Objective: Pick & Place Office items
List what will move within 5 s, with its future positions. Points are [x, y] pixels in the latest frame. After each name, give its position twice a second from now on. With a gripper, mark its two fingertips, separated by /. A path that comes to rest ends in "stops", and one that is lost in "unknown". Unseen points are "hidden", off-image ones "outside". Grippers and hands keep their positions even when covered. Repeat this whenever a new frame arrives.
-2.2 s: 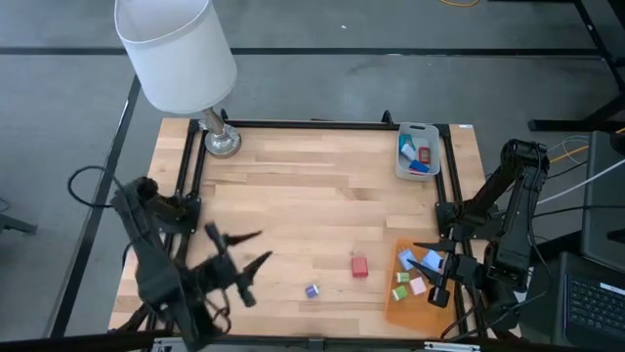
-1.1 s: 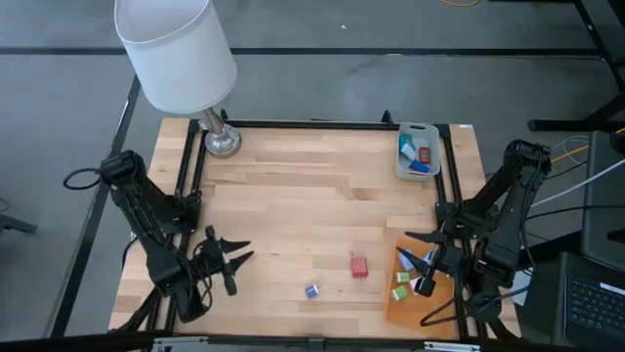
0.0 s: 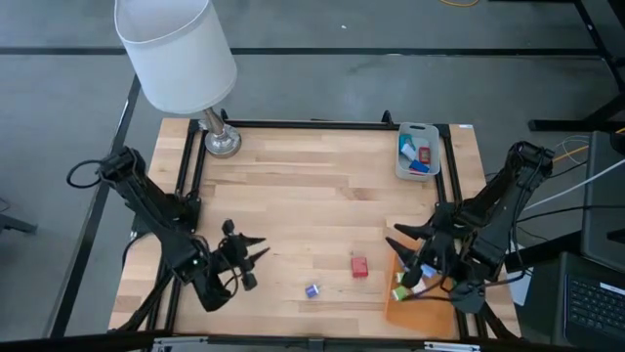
purple and white charger: [312, 291] [312, 291] [312, 291] [312, 291] [312, 291] [312, 291] [312, 291] [314, 289] [316, 285] [323, 277] [330, 280]
robot's left gripper: [267, 239]/[270, 247] [285, 256]/[282, 264] [288, 255]/[285, 264] [293, 246]/[291, 254] [293, 254]/[293, 262] [316, 279]/[319, 297] [318, 279]/[326, 296] [308, 281]/[317, 298] [312, 278]/[317, 288] [327, 271]/[329, 279] [343, 282]/[341, 292]
robot's right gripper: [387, 238]/[393, 225] [398, 249]/[403, 235] [398, 250]/[404, 235] [398, 251]/[403, 236] [397, 251]/[403, 237] [395, 254]/[399, 239] [393, 261]/[397, 245] [392, 268]/[394, 252] [392, 267]/[395, 251] [388, 260]/[391, 246] [369, 240]/[375, 226]

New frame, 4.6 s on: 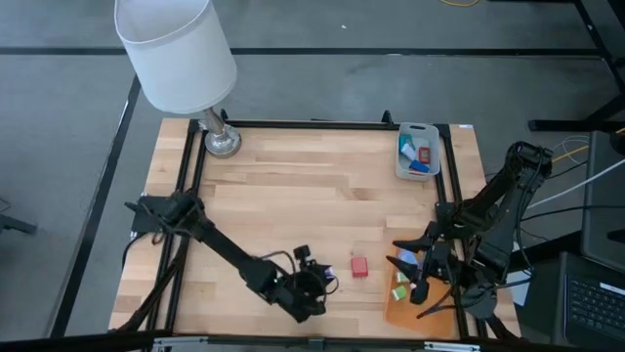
purple and white charger: [327, 274] [331, 282] [326, 248] [329, 246] [334, 248] [335, 246] [335, 249] [350, 232] [379, 232] [411, 255] [427, 263]
robot's left gripper: [331, 268]/[333, 276] [339, 280]/[336, 290] [334, 248]/[330, 257] [335, 244]/[331, 253] [341, 249]/[337, 258] [343, 247]/[339, 255] [343, 248]/[338, 256] [348, 235]/[340, 254] [329, 230]/[323, 248] stops
robot's right gripper: [386, 256]/[390, 242] [366, 242]/[371, 227] [348, 259]/[350, 244] [342, 255]/[344, 238] [332, 261]/[333, 240] [331, 258]/[332, 239] [331, 254]/[332, 242] [342, 234]/[345, 223] [373, 228]/[377, 217] [404, 250]/[408, 241] [420, 265]/[427, 256]

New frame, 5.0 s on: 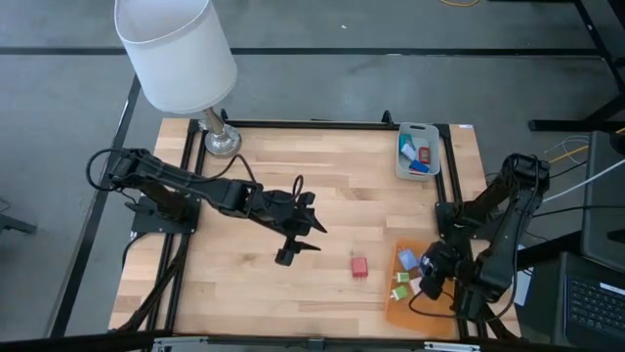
purple and white charger: [427, 263] [410, 304] [405, 313] stops
robot's left gripper: [326, 233]/[321, 249] [326, 226]/[321, 242] [329, 247]/[320, 258] [350, 250]/[338, 258] [350, 241]/[343, 254] [300, 261]/[290, 279] [267, 251]/[264, 266] [267, 259]/[262, 273] [260, 278]/[251, 291] [249, 293]/[238, 306] [245, 298]/[233, 310]
robot's right gripper: [420, 265]/[427, 256] [399, 271]/[406, 256] [380, 281]/[384, 261] [376, 282]/[380, 261] [352, 261]/[358, 244] [341, 233]/[350, 219] [345, 226]/[355, 215] [349, 239]/[362, 230] [346, 269]/[361, 264] [350, 265]/[367, 261] [352, 272]/[369, 270]

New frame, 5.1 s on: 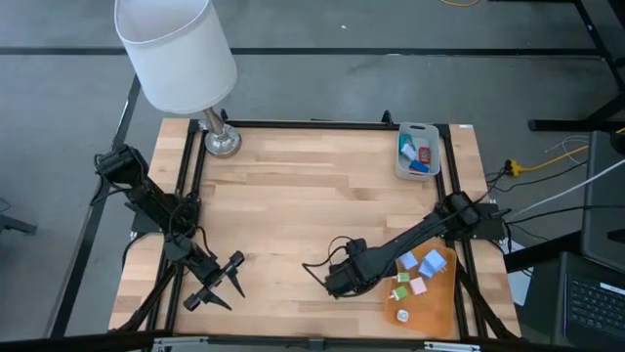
red charger: hidden hidden hidden hidden [351, 254] [393, 273] hidden hidden hidden [410, 308] [410, 308]
robot's left gripper: [244, 298]/[233, 310] [243, 300]/[231, 312] [242, 302]/[230, 313] [243, 302]/[231, 313] [243, 302]/[231, 313] [243, 302]/[231, 313] [243, 302]/[231, 313] [243, 302]/[232, 312] [234, 305]/[221, 315] [230, 307]/[216, 316] [222, 297]/[206, 301]
robot's right gripper: [353, 273]/[370, 270] [353, 268]/[370, 265] [352, 267]/[368, 264] [351, 265]/[364, 262] [342, 243]/[356, 239] [398, 285]/[414, 283] [411, 292]/[427, 288] [404, 298]/[427, 290] [343, 313]/[355, 289] outside/[332, 328] outside/[354, 322]

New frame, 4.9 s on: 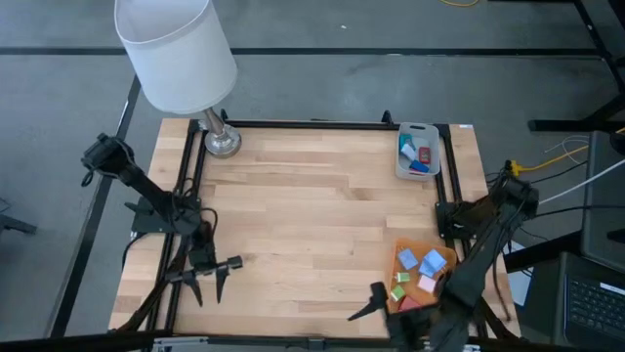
robot's left gripper: [219, 304]/[203, 308] [222, 265]/[207, 270] [226, 239]/[213, 246] [227, 223]/[215, 232] [228, 203]/[219, 215] [216, 202]/[208, 215] [213, 210]/[203, 222] [211, 215]/[201, 227] [221, 208]/[211, 219] [237, 192]/[232, 204] [238, 159]/[241, 171]
robot's right gripper: outside/[345, 320] [387, 311]/[375, 280] [401, 286]/[389, 258] [408, 283]/[395, 257] [409, 288]/[394, 264] [426, 282]/[407, 257] [470, 249]/[443, 226] [460, 260]/[437, 237] [436, 281]/[417, 259] [440, 285]/[419, 264] [442, 285]/[420, 265]

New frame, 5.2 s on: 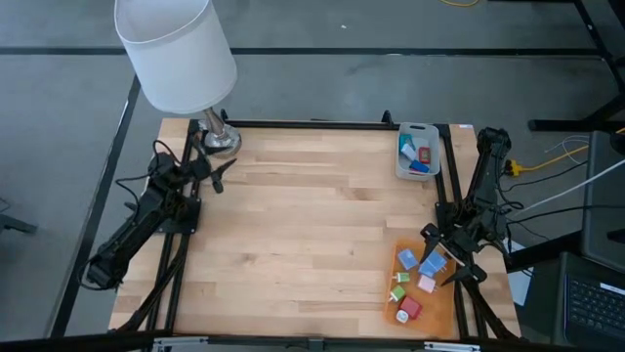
robot's left gripper: [234, 148]/[238, 160] [202, 126]/[212, 132] [202, 126]/[213, 132] [234, 150]/[241, 160] [245, 177]/[248, 189] [247, 182]/[249, 194] [247, 182]/[249, 195] [248, 206]/[246, 219] stops
robot's right gripper: [442, 286]/[421, 265] [441, 286]/[420, 265] [441, 286]/[420, 265] [439, 284]/[419, 263] [428, 276]/[412, 253] [427, 276]/[411, 253] [426, 276]/[411, 253] [432, 279]/[413, 258] [439, 287]/[418, 267] [453, 297]/[429, 282] [453, 297]/[429, 282]

